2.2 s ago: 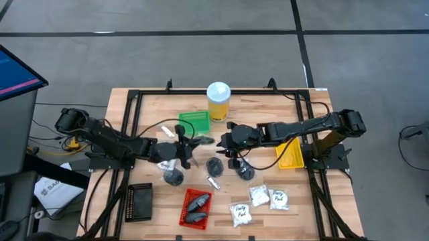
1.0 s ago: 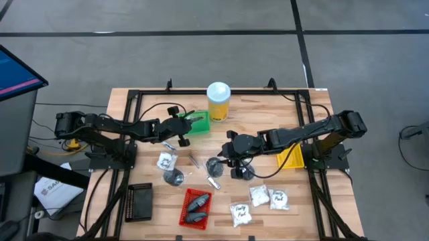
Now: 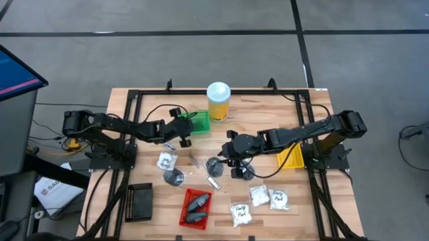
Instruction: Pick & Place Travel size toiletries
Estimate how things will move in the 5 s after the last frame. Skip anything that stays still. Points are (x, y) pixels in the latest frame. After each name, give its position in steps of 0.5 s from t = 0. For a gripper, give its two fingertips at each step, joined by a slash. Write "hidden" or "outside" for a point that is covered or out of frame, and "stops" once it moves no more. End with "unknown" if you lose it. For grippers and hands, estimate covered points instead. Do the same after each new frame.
black disc in clear wrapper: (245, 171) (245, 171) (245, 171) (245, 171) (245, 171) (245, 171) (244, 171) (242, 169) (240, 167) (235, 165) (229, 163)
robot's left gripper: (191, 120)/(193, 124) (192, 118)/(195, 126) (198, 146)/(198, 153) (199, 149)/(199, 157) (199, 149)/(199, 157) (199, 149)/(199, 157) (199, 149)/(199, 157) (199, 149)/(199, 157) (199, 150)/(199, 158) (209, 158)/(209, 165) (216, 153)/(216, 161)
robot's right gripper: (218, 162)/(218, 157) (228, 165)/(228, 160) (242, 164)/(243, 160) (248, 162)/(250, 159) (249, 165)/(251, 161) (251, 167)/(253, 163) (252, 167)/(253, 166) (249, 168)/(249, 168) (241, 166)/(241, 166) (234, 163)/(234, 163) (231, 161)/(231, 161)

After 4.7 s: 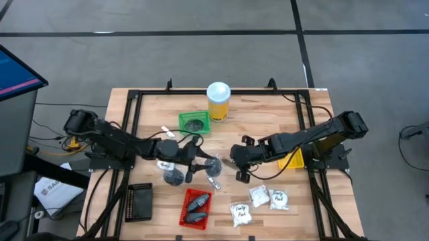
black disc in clear wrapper: (231, 165) (228, 163) (225, 161) (225, 163) (234, 158) (241, 158) (241, 158) (241, 158) (243, 158) (243, 158) (238, 158)
robot's left gripper: (214, 159)/(213, 167) (217, 151)/(216, 159) stops
robot's right gripper: (233, 162)/(233, 162) (231, 162)/(231, 162) (227, 161)/(227, 161) (222, 156)/(222, 156) (223, 153)/(223, 153) (243, 152)/(243, 150) (248, 154)/(252, 146) (250, 158)/(254, 149) (251, 159)/(255, 151) (253, 157)/(253, 157) (246, 159)/(246, 159)

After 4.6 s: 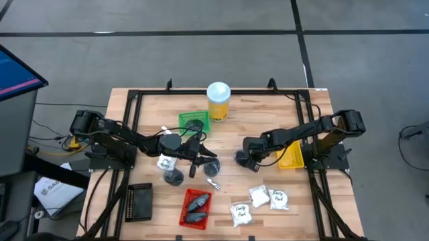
black disc in clear wrapper: (243, 158) (236, 158) (229, 158) (226, 155) (223, 150) (221, 146) (207, 132) (195, 121) (192, 118) (193, 120) (195, 122)
robot's left gripper: (217, 157)/(217, 160) (217, 157)/(217, 160) (217, 148)/(218, 152) (218, 147)/(218, 153) (218, 146)/(218, 152) (218, 148)/(218, 149) (203, 130)/(203, 131) (192, 120)/(192, 120) (187, 117)/(187, 118) (193, 119)/(193, 120) (193, 120)/(194, 121)
robot's right gripper: (252, 158)/(252, 158) (246, 158)/(246, 158) (241, 156)/(241, 156) (239, 153)/(239, 153) (233, 148)/(233, 148) (234, 145)/(234, 144) (238, 145)/(239, 139) (239, 149)/(241, 144) stops

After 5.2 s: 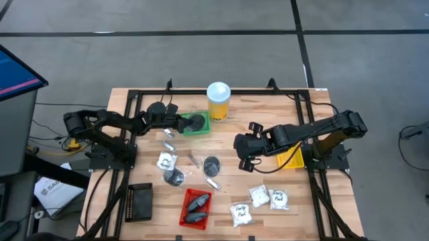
black disc in clear wrapper: (211, 167) (211, 167) (211, 167) (211, 167) (211, 167) (211, 167) (210, 167) (210, 167) (211, 167) (211, 161) (210, 152)
robot's left gripper: (193, 121)/(194, 122) (190, 117)/(192, 118) (189, 124)/(190, 127) (192, 139)/(193, 142) (193, 139)/(193, 142) stops
robot's right gripper: (239, 149)/(241, 144) (239, 149)/(241, 144) (234, 155)/(235, 149) (223, 152)/(225, 147) (220, 156)/(221, 152) (220, 159)/(221, 155) (217, 159)/(219, 156) (216, 159)/(216, 158) (216, 159)/(216, 159) (214, 153)/(214, 153) (215, 150)/(215, 150)

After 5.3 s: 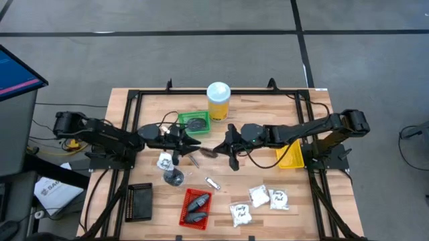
black disc in clear wrapper: (208, 153) (208, 154) (208, 156) (204, 149) (192, 129) (188, 123) (189, 120) (190, 120) (191, 120) (193, 121) (196, 125)
robot's left gripper: (201, 144)/(201, 148) (208, 148)/(207, 153) (207, 151)/(207, 151) (203, 141)/(203, 141) (187, 123)/(187, 123) (182, 116)/(182, 116) (183, 113)/(183, 113) (188, 112)/(189, 112) (189, 114)/(192, 116) (190, 115)/(194, 118) (188, 116)/(192, 120)
robot's right gripper: (213, 151)/(213, 151) (213, 150)/(213, 150) (214, 148)/(214, 148) (218, 148)/(218, 144) stops

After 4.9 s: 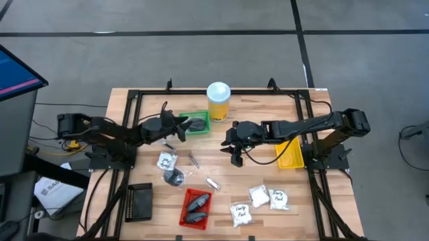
robot's left gripper: (189, 117)/(193, 121) (182, 128)/(185, 134) (173, 128)/(175, 134) (168, 122)/(171, 128) (165, 126)/(165, 132) (163, 125)/(162, 132) (167, 126)/(165, 132) (170, 127)/(168, 133) (168, 131)/(166, 137) (168, 132)/(168, 133) (166, 133)/(165, 135)

